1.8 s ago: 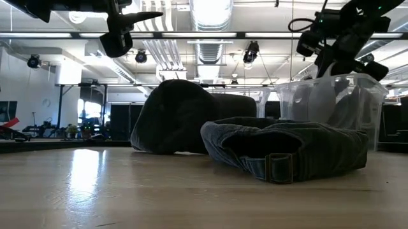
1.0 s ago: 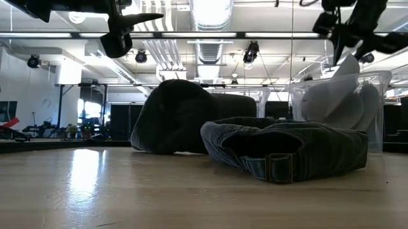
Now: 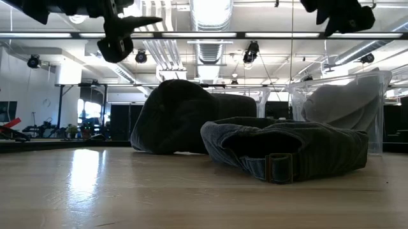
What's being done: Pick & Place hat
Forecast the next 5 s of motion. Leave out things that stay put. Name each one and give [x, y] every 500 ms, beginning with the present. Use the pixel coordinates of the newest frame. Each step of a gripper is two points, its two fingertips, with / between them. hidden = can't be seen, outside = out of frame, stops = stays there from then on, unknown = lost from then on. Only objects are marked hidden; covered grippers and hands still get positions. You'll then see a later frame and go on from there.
gray denim cap: [284, 149] [245, 151] [205, 152] [158, 151] [99, 148] [105, 149] [110, 149] [116, 150] [121, 150] [126, 150] [127, 147]
robot's left gripper: [157, 15]/outside [166, 41]/[165, 6] [204, 46]/[209, 7] [122, 135]/[133, 115] [90, 117]/[104, 108] [124, 122]/[143, 109] [125, 161]/[145, 148] [158, 160]/[178, 146] [155, 163]/[175, 150] [152, 166]/[172, 153] [148, 168]/[168, 157]
robot's right gripper: [321, 25]/[328, 35] [356, 76]/[367, 80] [308, 150]/[321, 151] [234, 86]/[242, 95] [247, 82]/[260, 94] [241, 123]/[256, 136] [242, 141]/[255, 153] [233, 134]/[243, 146] [256, 150]/[269, 160] [255, 140]/[266, 149] [255, 119]/[266, 129]

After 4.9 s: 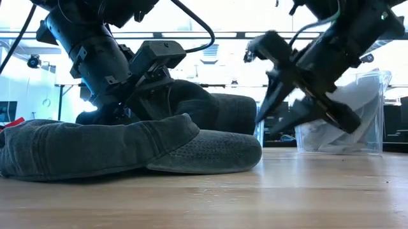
gray denim cap: [126, 148] [129, 145] [138, 140] [155, 124] [190, 64] [232, 42] [242, 69] [236, 117] [235, 121] stops
robot's left gripper: [148, 168]/[168, 157] [155, 166]/[174, 154] [163, 162]/[183, 148] [183, 132]/[202, 110] [184, 16]/outside outside outside outside outside [143, 5]/outside [150, 49]/[160, 41]
robot's right gripper: [257, 126]/[269, 136] [241, 134]/[252, 146] [214, 100]/[222, 116] [215, 101]/[216, 104] [222, 30]/[222, 30] outside [250, 45]/[250, 45] [237, 95]/[238, 95] [254, 78]/[264, 81] [258, 29]/[265, 38] [258, 77]/[270, 88]

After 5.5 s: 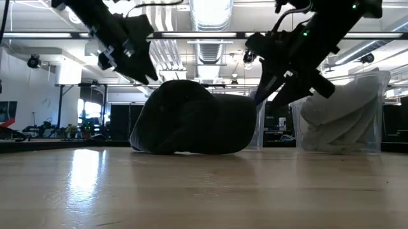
black cap: [193, 118] [190, 118] [179, 118] [184, 111] [210, 83] [237, 55] [237, 99] [241, 104] [237, 106] [237, 103] [234, 88]
robot's left gripper: [147, 80]/[156, 76] [141, 103]/[150, 99] [146, 108]/[154, 102] [159, 107]/[168, 98] [157, 33]/[162, 14] outside outside outside outside outside outside
robot's right gripper: [256, 103]/[268, 109] [236, 104]/[247, 111] [211, 78]/[220, 88] [187, 87]/[194, 94] [205, 45]/[205, 46] [243, 33]/[243, 33] [246, 76]/[246, 76] [237, 85]/[240, 87] [236, 92]/[241, 95] [234, 82]/[239, 86] [233, 54]/[240, 61]

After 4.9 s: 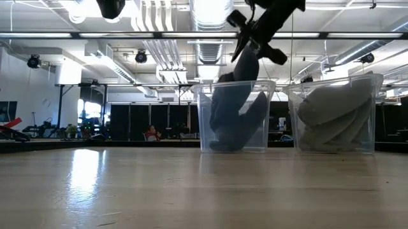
black cap: [234, 88] [237, 88] [236, 92] [240, 98] [243, 102] stops
clear plastic bin: [233, 116] [233, 116] [233, 116] [238, 116] [242, 116] stops
robot's left gripper: outside outside outside outside outside outside outside outside [115, 16]/outside [108, 76]/[101, 60] [98, 68]/[89, 50]
robot's right gripper: [232, 63]/[239, 69] [247, 31]/[253, 38] [240, 46]/[246, 51] [238, 84]/[245, 87] [248, 63]/[255, 67] [254, 35]/[260, 40] outside/[277, 8] [309, 24]/[310, 34] [325, 31]/[322, 43] [326, 57]/[324, 67] outside/[323, 6]

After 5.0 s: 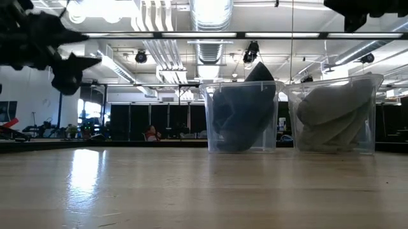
robot's left gripper: [98, 68]/[89, 50] [99, 58]/[90, 39] [99, 58]/[90, 40] [99, 58]/[90, 40] [99, 58]/[90, 40] [99, 59]/[90, 40] [99, 58]/[90, 40] [99, 58]/[90, 40] [105, 65]/[97, 55] stops
robot's right gripper: outside/[323, 6] outside/[346, 5] outside outside outside/[349, 4] [361, 25]/[346, 31] [359, 31]/[346, 38] stops

